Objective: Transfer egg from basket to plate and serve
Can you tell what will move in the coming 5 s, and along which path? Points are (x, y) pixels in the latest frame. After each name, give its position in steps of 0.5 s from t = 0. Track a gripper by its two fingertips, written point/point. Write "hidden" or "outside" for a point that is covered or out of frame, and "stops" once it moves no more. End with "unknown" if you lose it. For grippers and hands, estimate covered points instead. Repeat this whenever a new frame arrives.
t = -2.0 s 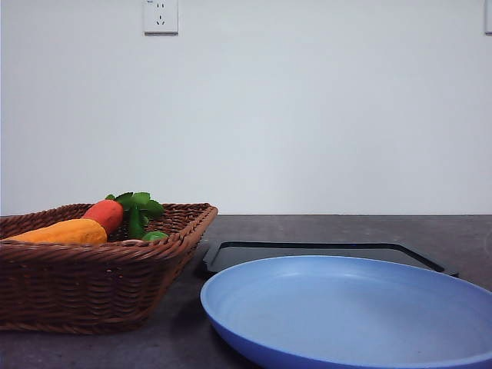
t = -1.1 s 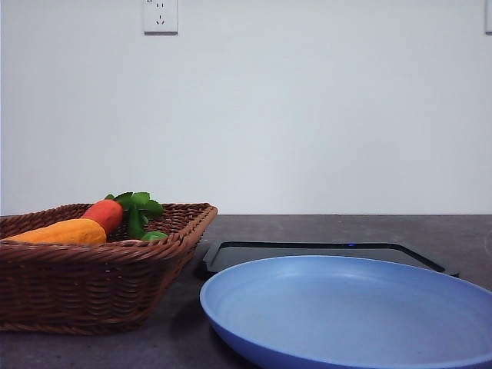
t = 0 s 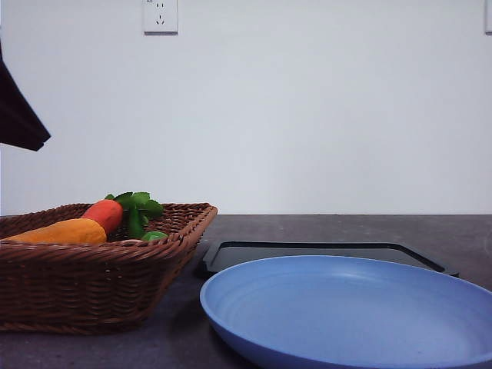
blue plate: (358, 315) (358, 315) (352, 314) (392, 260) (405, 221) (412, 198) (412, 198) (408, 203) (404, 210) (400, 212) (392, 214)
brown egg: (129, 260) (129, 260) (129, 260) (129, 260) hidden hidden (95, 249) (194, 147) (307, 123) (339, 172) (319, 185)
left gripper: (50, 137)/(38, 149) (75, 112)/(45, 150) (75, 112)/(45, 150) (108, 118)/(65, 168) (138, 210)/(90, 230) (152, 263)/(101, 264) (139, 255)/(87, 252) (226, 137)/(177, 155) (340, 112)/(286, 130) (377, 170)/(319, 173) (377, 179)/(311, 176)
right gripper: outside (450, 274)/(475, 291) (447, 313)/(465, 332) (490, 239)/(490, 263) outside outside outside outside outside outside outside

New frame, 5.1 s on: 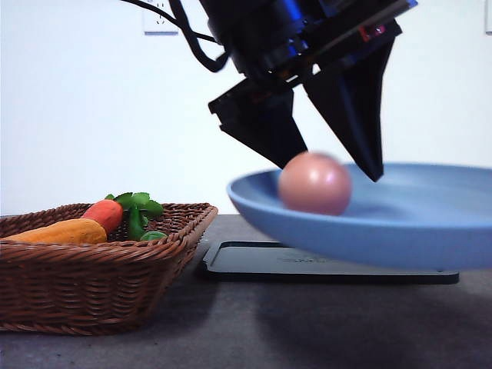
blue plate: (391, 214) (361, 239) (336, 242) (313, 245) stops
brown egg: (314, 187) (298, 232) (287, 236) (276, 240) (272, 240) stops
left gripper: (377, 179)/(309, 175) outside outside outside outside (30, 15)/(23, 18) (21, 44)/(14, 49) (8, 44)/(3, 52) outside outside outside
right gripper: outside (449, 237)/(464, 258) (408, 241)/(422, 256) (380, 238)/(396, 249) (413, 192)/(434, 204) (431, 94)/(439, 100) (434, 62)/(438, 69) (437, 69)/(441, 76) stops

